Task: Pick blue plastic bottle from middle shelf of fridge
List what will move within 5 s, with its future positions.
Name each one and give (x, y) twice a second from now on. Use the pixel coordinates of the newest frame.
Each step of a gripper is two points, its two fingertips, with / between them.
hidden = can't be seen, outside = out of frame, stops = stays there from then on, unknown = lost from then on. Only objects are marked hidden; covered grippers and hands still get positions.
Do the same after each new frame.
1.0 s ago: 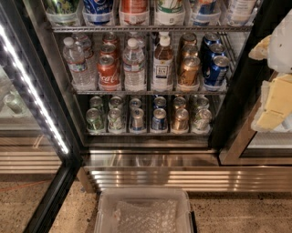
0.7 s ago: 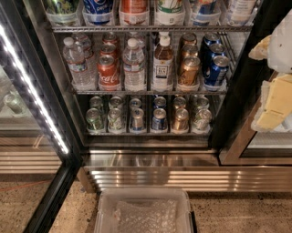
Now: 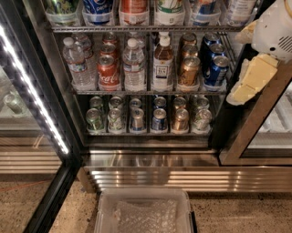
robot gripper with yellow fingers: (229, 101)/(235, 38) (206, 83)/(217, 30) (203, 86)/(216, 31) (178, 102)/(195, 54) (162, 100)/(184, 54) (160, 100)/(184, 56) (153, 95)/(178, 55) (152, 94)/(177, 55) (150, 93)/(176, 54) (149, 89)/(172, 57) (149, 89)/(174, 56)

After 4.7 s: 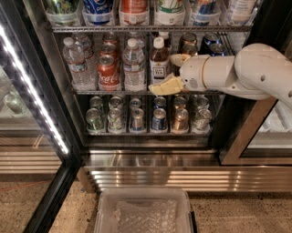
tea bottle with white and blue label: (160, 66) (162, 65) (163, 64) (160, 63) (159, 64) (157, 64) (154, 63) (153, 61) (154, 60) (159, 59) (162, 61)
dark tea bottle with white cap: (162, 54) (162, 54) (162, 54) (156, 53) (152, 53) (149, 53) (147, 53) (148, 53) (149, 54) (150, 55) (151, 60)
clear water bottle: (136, 54) (136, 54) (136, 54) (135, 53) (132, 52) (129, 52) (127, 51) (128, 51) (128, 51) (131, 52) (136, 53)
robot gripper with yellow fingers: (149, 88)/(171, 58) (149, 90)/(175, 54) (147, 86)/(176, 51) (145, 82)/(172, 55) (146, 79)/(169, 57) (147, 76)/(166, 58) (145, 75)/(163, 57) (144, 72)/(164, 53) (144, 71)/(165, 51) (148, 70)/(170, 50) (150, 73)/(174, 52)

